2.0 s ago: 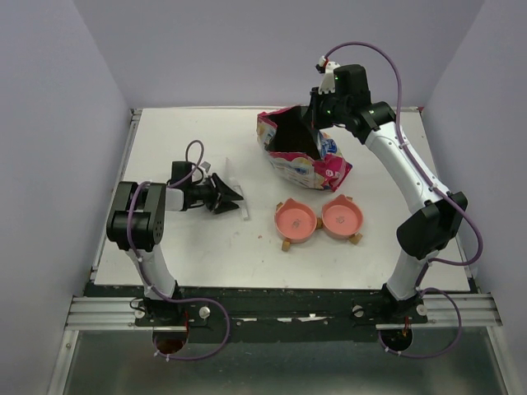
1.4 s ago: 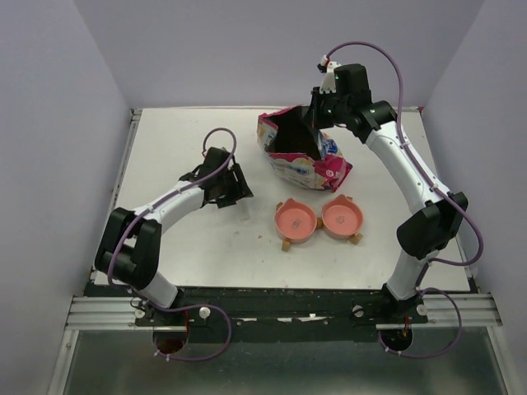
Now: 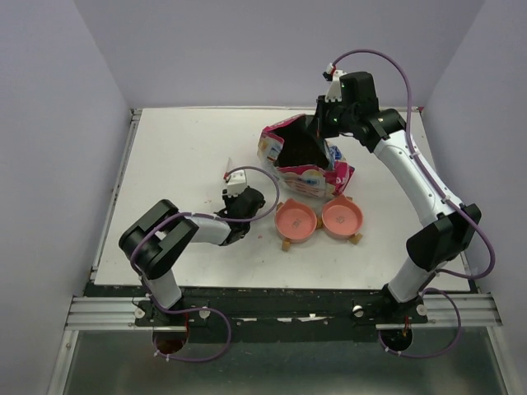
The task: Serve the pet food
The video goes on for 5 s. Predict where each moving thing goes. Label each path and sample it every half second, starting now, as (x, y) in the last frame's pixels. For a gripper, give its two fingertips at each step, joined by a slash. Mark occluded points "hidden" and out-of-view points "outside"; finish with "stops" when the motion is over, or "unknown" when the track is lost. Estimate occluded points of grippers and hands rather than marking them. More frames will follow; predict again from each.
colorful pet food bag: (305, 158) (306, 159) (307, 154) (309, 151) (308, 144) (304, 137) (299, 132) (296, 131) (301, 138) (300, 143) (299, 148)
clear plastic scoop: (236, 186) (236, 184) (236, 174) (242, 159) (274, 140) (289, 124) (289, 118) (289, 120) (288, 140) (289, 146) (289, 150)
robot's left gripper: (237, 203)/(246, 202) (239, 200)/(244, 199) (239, 193)/(244, 192) (237, 186)/(241, 185) (272, 164)/(274, 161) (282, 150)/(285, 145) (291, 144)/(293, 138) (269, 114)/(271, 109) (265, 149)/(269, 145) (267, 149)/(270, 145) (271, 164)/(273, 159)
robot's right gripper: (307, 130)/(307, 130) (310, 129)/(310, 129) (314, 118)/(314, 118) (315, 105)/(315, 105) (311, 94)/(311, 94) (316, 93)/(316, 93) (315, 103)/(315, 103) (297, 85)/(297, 85) (300, 99)/(300, 99) (294, 107)/(294, 107) (294, 111)/(294, 111)

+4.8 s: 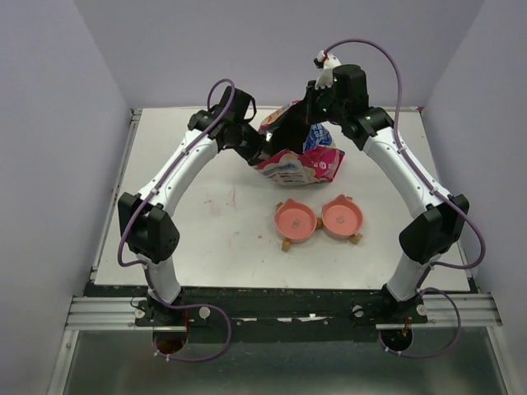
colorful pet food bag: (299, 146) (299, 150) (303, 151) (310, 148) (314, 145) (315, 144) stops
clear plastic scoop: (287, 151) (292, 150) (296, 146) (299, 140) (298, 137) (295, 138) (295, 138) (295, 136) (294, 136) (292, 138) (295, 132)
robot's left gripper: (271, 158)/(274, 154) (277, 155)/(279, 151) (286, 159)/(289, 156) (287, 142)/(289, 139) (282, 144)/(282, 141) (278, 145)/(279, 141) (278, 143)/(278, 139) (279, 140)/(279, 136) (275, 142)/(276, 138) (273, 147)/(273, 143) (276, 136)/(275, 132)
robot's right gripper: (295, 110)/(295, 110) (292, 114)/(292, 114) (298, 128)/(298, 128) (314, 112)/(314, 112) (321, 103)/(321, 103) stops

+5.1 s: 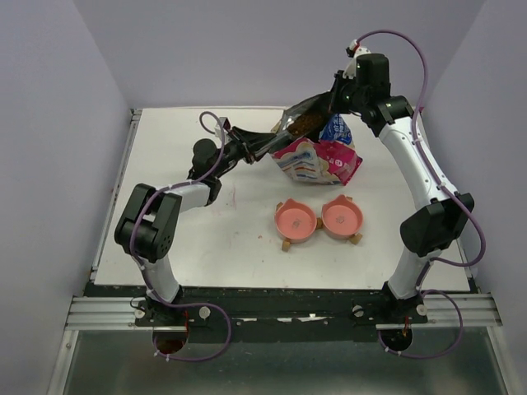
clear plastic scoop: (296, 130) (296, 125) (293, 126) (289, 132) (284, 158) (281, 185) (280, 203) (279, 215) (279, 219) (280, 219) (278, 215)
robot's left gripper: (275, 137)/(274, 133) (276, 130)/(274, 127) (272, 132)/(270, 129) (268, 138)/(267, 134) (261, 167)/(260, 163) (261, 190)/(260, 186) (261, 208)/(261, 204) (261, 216)/(261, 213) (260, 217)/(262, 213) (264, 215)/(266, 211) (267, 213)/(270, 210)

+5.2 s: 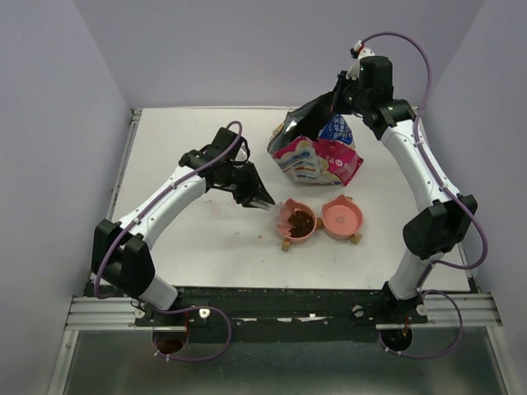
colorful pet food bag: (316, 142) (316, 142) (316, 142) (316, 144) (316, 146) (315, 148) (310, 150) (310, 150) (326, 142) stops
clear plastic scoop: (278, 212) (278, 211) (270, 196) (277, 172) (284, 149) (289, 131) (291, 138) (299, 144) (317, 137) (313, 135) (309, 133)
robot's left gripper: (271, 207)/(274, 204) (271, 204)/(276, 202) (261, 191)/(264, 188) (252, 162)/(253, 158) (265, 138)/(267, 132) (282, 125)/(283, 120) (280, 143)/(283, 138) (291, 146)/(293, 142) (304, 135)/(305, 131) (296, 138)/(295, 134) (288, 143)/(288, 138)
robot's right gripper: (326, 100)/(326, 100) (326, 100)/(326, 100) (326, 101)/(326, 101) (324, 102)/(324, 102) (322, 106)/(322, 106) (316, 109)/(316, 109) (313, 111)/(313, 111) (312, 110)/(312, 110) (324, 107)/(324, 107) (334, 100)/(334, 100) (336, 99)/(336, 99)

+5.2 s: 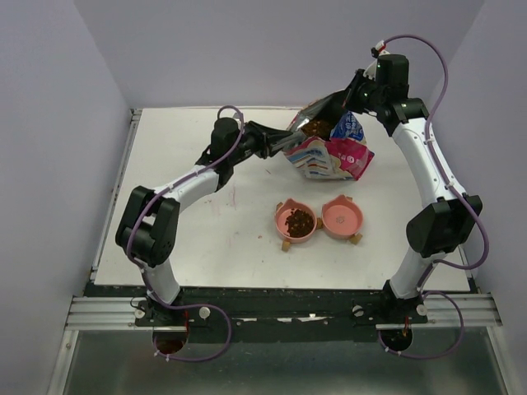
clear plastic scoop: (307, 132) (307, 132) (307, 132) (306, 133) (306, 135) (309, 129) (312, 124) (307, 130) (301, 128) (294, 129) (290, 155)
robot's left gripper: (290, 136)/(290, 132) (291, 139)/(291, 135) (292, 136)/(292, 132) (291, 137)/(291, 132) (290, 135)/(290, 130) (289, 136)/(289, 132) (287, 127)/(286, 123) (286, 137)/(285, 133) (280, 134)/(278, 130) (272, 135)/(271, 131) (266, 164)/(264, 160)

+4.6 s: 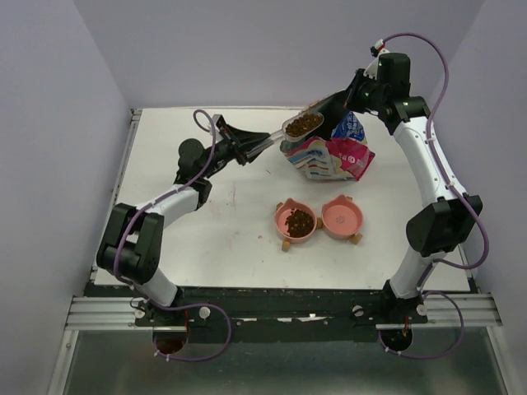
clear plastic scoop: (293, 130) (289, 159) (312, 184) (317, 197) (322, 209) (323, 216) (322, 214) (320, 210) (320, 206) (319, 206) (317, 198)
robot's left gripper: (271, 138)/(270, 134) (267, 166)/(265, 162) (289, 187)/(288, 183) (298, 200)/(298, 196) (303, 211)/(304, 207) (305, 213)/(307, 209) (309, 205)/(312, 202) (315, 205)/(320, 203) (318, 201)/(323, 199) (319, 197)/(324, 196) (313, 196)/(318, 195)

